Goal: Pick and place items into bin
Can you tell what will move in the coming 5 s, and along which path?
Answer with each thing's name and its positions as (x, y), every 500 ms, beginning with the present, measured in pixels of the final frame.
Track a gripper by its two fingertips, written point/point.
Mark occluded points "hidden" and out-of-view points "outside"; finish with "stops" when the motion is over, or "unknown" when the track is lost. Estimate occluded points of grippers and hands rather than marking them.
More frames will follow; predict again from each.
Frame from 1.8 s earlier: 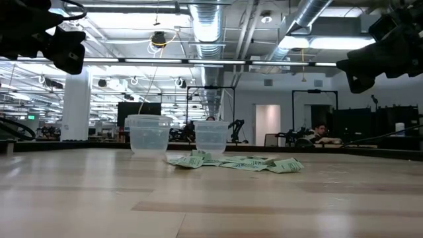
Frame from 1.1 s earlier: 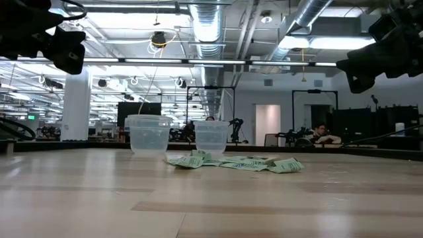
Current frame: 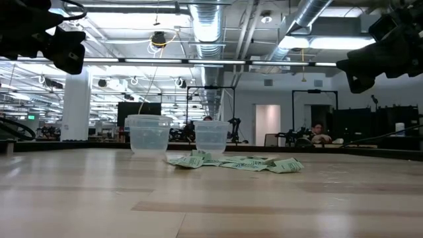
robot's left gripper: (83, 35)/(63, 21) (95, 39)/(82, 30) (96, 23)/(84, 13) (94, 20)/(80, 9) (94, 19)/(80, 8) (94, 22)/(80, 11) (94, 21)/(80, 10) (94, 21)/(80, 10) (94, 21)/(80, 10) (93, 21)/(79, 10) (91, 19)/(76, 7)
robot's right gripper: (348, 57)/(338, 65) (346, 24)/(336, 34) (324, 31)/(319, 38) (295, 78)/(291, 82) (269, 102)/(266, 105) (260, 126)/(257, 127) (258, 145)/(253, 144) (257, 151)/(252, 150) (257, 154)/(252, 153) (255, 161)/(250, 160) (256, 162)/(252, 161)

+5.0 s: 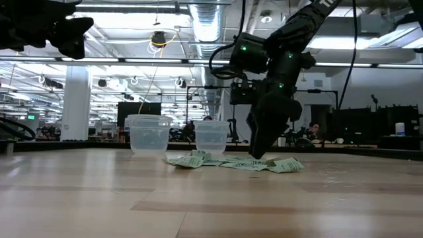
green paper packet: (256, 159) (262, 159) (262, 158) (262, 158) (262, 158) (264, 157) (269, 152) (243, 127) (217, 102) (215, 113) (208, 147)
green paper packet: (241, 158) (244, 158) (249, 158) (249, 158) (249, 158) (248, 158) (252, 158) stops
robot's right gripper: (256, 162)/(252, 161) (260, 159)/(257, 159) (259, 145)/(257, 145) (261, 144)/(259, 145) (265, 158)/(262, 159) (264, 162)/(263, 162) (271, 154)/(270, 154) (231, 116)/(231, 116) (214, 100)/(215, 100) (213, 111)/(213, 111) (215, 113)/(216, 113)

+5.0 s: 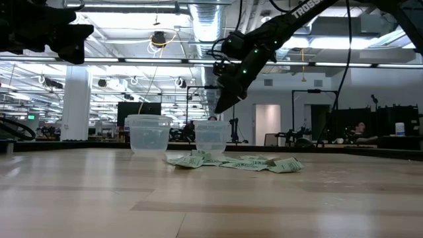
green paper packet: (252, 158) (252, 158) (252, 158) (253, 158) (254, 157) (255, 157) (255, 153) (246, 131) (219, 97) (215, 97) (215, 115)
robot's right gripper: (215, 113)/(216, 113) (242, 124)/(240, 125) (257, 132)/(246, 133) (263, 152)/(252, 150) (262, 162)/(251, 159) (259, 161)/(254, 160) (257, 161)/(257, 161) (243, 131)/(242, 131) (217, 96)/(217, 96) (212, 91)/(212, 91) (212, 120)/(212, 120)

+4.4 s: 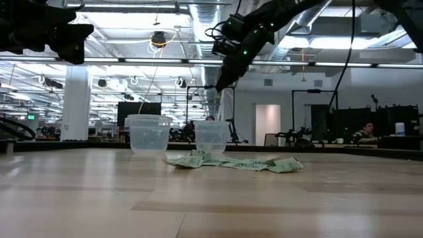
green paper packet: (215, 93) (215, 111) (214, 129) (213, 147) stops
robot's left gripper: (92, 26)/(76, 14) (92, 26)/(76, 15) (92, 27)/(76, 16) (92, 26)/(76, 14) (92, 16)/(76, 3) (92, 16)/(76, 3) (92, 27)/(77, 16) (93, 41)/(78, 32) stops
robot's right gripper: (213, 92)/(213, 92) (211, 117)/(211, 117) (212, 123)/(212, 123) (233, 97)/(231, 97) (261, 94)/(257, 99) (255, 112)/(251, 117) (255, 118)/(256, 122) (251, 118)/(254, 122) (261, 163)/(265, 164) (264, 169)/(266, 169) (269, 174)/(270, 173)

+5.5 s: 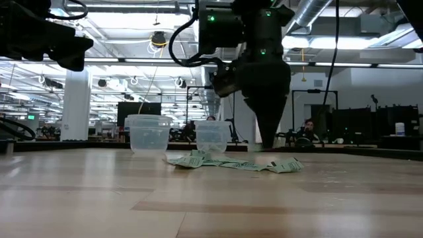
green paper packet: (264, 147) (226, 110) (213, 108) (210, 116) (211, 137) (212, 141) stops
robot's right gripper: (267, 147)/(267, 147) (227, 111)/(227, 111) (214, 106)/(214, 106) (209, 104)/(210, 104) (211, 104)/(214, 105) (240, 107)/(242, 109) (250, 105)/(250, 109) (268, 125)/(269, 132) (279, 151)/(279, 152) (295, 172)/(292, 170) (298, 170)/(297, 170)

